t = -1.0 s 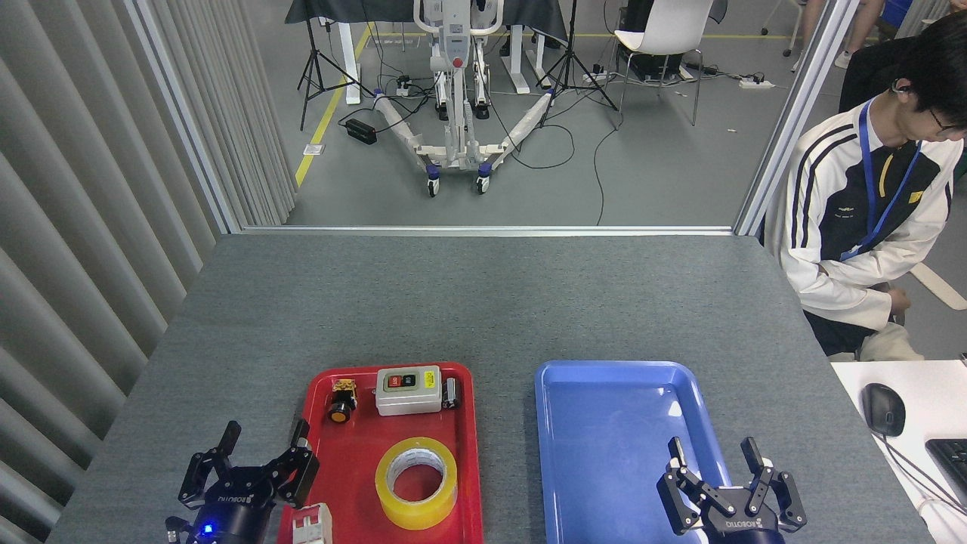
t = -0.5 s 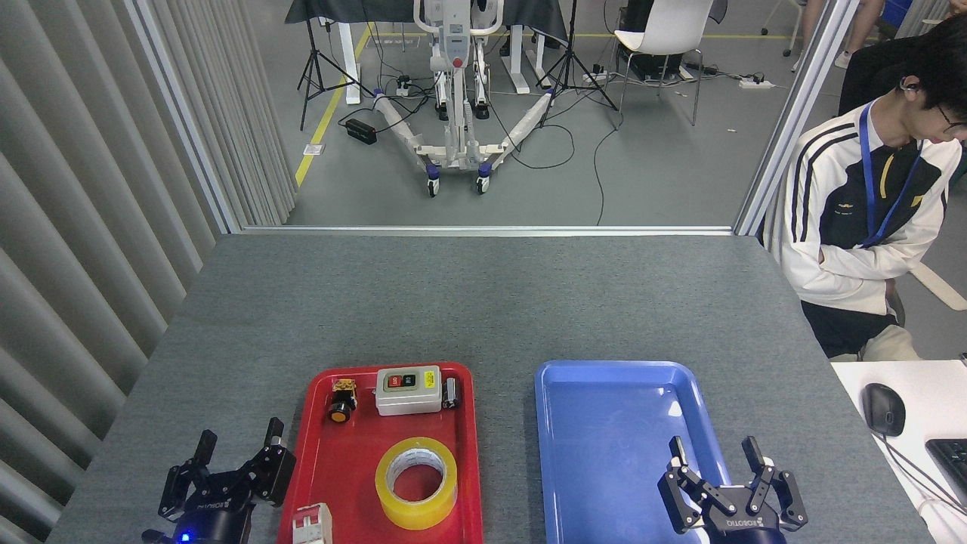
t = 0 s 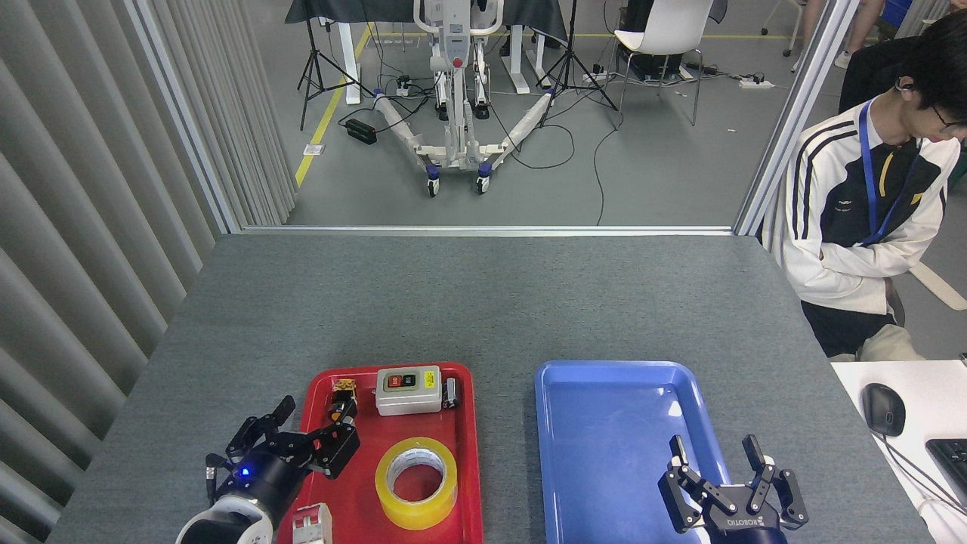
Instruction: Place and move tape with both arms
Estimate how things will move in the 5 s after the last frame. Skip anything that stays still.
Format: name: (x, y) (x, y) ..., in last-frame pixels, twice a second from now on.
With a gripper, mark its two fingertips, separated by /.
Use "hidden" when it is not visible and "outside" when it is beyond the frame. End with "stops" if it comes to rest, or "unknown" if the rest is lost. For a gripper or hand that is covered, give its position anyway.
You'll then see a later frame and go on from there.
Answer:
yellow tape roll: (417, 482) (417, 482) (417, 482) (417, 482) (415, 483) (407, 485) (421, 449) (463, 411) (498, 446) (526, 456) (536, 459)
robot's left gripper: (299, 399)/(355, 405) (331, 415)/(382, 431) (363, 435)/(408, 453) (358, 449)/(398, 467) (367, 460)/(399, 478) (382, 478)/(387, 481) (415, 428)/(416, 429) (464, 382)/(464, 383) (509, 426)/(510, 426) (533, 431)/(533, 431) (524, 431)/(547, 451)
robot's right gripper: (741, 436)/(674, 439) (741, 438)/(674, 441) (740, 438)/(673, 441) (737, 440)/(670, 443) (735, 440)/(668, 444) (736, 441)/(668, 444) (735, 440)/(668, 444) (661, 444)/(607, 483) (606, 453)/(563, 508) (534, 488)/(518, 513) (520, 502)/(520, 502)

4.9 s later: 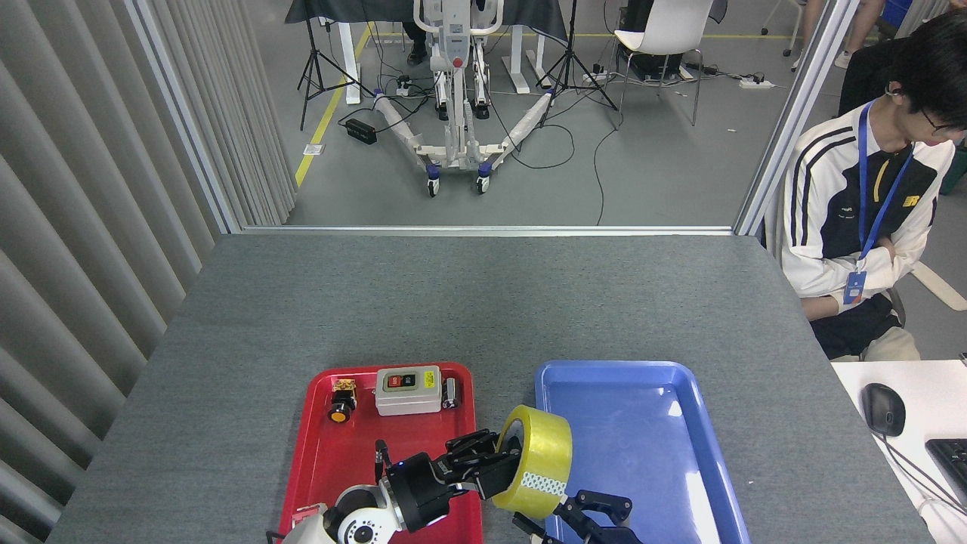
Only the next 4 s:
yellow tape roll: (532, 461) (550, 453) (589, 440) (638, 456) (637, 471) (636, 484) stops
robot's left gripper: (531, 430)/(545, 442) (513, 425)/(536, 444) (372, 381)/(391, 380) (264, 414)/(317, 417) (267, 400)/(328, 401) (262, 422)/(327, 430) (266, 432)/(332, 436) (260, 430)/(325, 428) (266, 436)/(330, 434)
robot's right gripper: (521, 502)/(521, 502) (524, 491)/(524, 491) (562, 472)/(562, 472) (613, 480)/(613, 480) (669, 453)/(621, 489) (698, 417)/(643, 447) (760, 406)/(689, 408) (760, 424)/(688, 418) (742, 433)/(672, 429)

